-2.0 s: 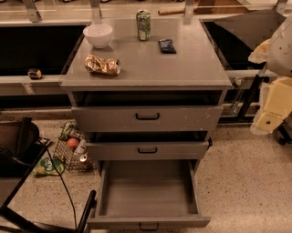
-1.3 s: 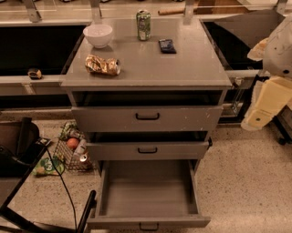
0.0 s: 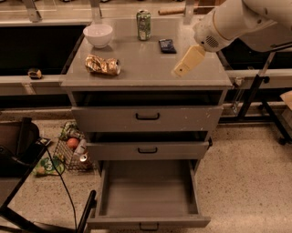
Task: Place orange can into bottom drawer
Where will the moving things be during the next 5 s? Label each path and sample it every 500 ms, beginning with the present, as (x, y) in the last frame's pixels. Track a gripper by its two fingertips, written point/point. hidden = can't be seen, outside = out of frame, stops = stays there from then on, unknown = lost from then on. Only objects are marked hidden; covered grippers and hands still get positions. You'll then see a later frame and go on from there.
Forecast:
robot gripper with yellow fingers: (175, 74)/(193, 27) (169, 72)/(187, 26) (155, 69)/(173, 26) (146, 67)/(165, 30) (144, 67)/(162, 31) (130, 68)/(149, 33) (117, 68)/(136, 35) (111, 70)/(124, 40) (104, 72)/(112, 44) (101, 73)/(111, 45) (95, 74)/(106, 49)

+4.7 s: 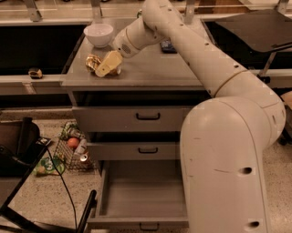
crushed orange can: (103, 65) (102, 66) (100, 67) (102, 64) (105, 62) (109, 61) (111, 67) (113, 81) (117, 96) (124, 111) (134, 130)
robot gripper with yellow fingers: (98, 74)/(109, 46) (94, 74)/(105, 51) (91, 73)/(100, 58) (93, 71)/(101, 55) (97, 69)/(105, 52) (101, 67)/(110, 49) (101, 74)/(112, 55) (101, 88)/(113, 68) (106, 103)/(118, 84) (114, 118)/(124, 99) (125, 137)/(135, 119)

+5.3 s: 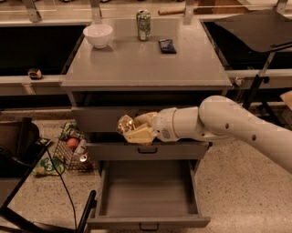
crushed orange can: (135, 130) (139, 137) (146, 148) (147, 156) (148, 163) (150, 171) (152, 177) (153, 178) (155, 181) (159, 184) (163, 188)
robot gripper with yellow fingers: (126, 137)/(136, 119) (130, 145)/(140, 127) (138, 155)/(146, 137) (140, 163)/(147, 145) (142, 170)/(148, 153) (144, 177)/(149, 161) (146, 183)/(151, 168) (147, 184)/(152, 169) (150, 187)/(154, 172) (154, 190)/(158, 176) (158, 193)/(162, 180)

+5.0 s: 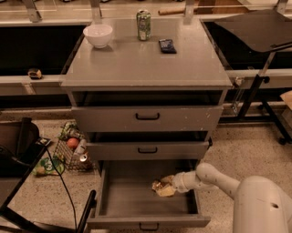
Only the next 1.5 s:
crushed orange can: (163, 188) (163, 189) (160, 193) (157, 198)
robot gripper with yellow fingers: (158, 193)/(162, 180) (158, 194)/(162, 181) (157, 197)/(163, 179) (157, 199)/(165, 177)

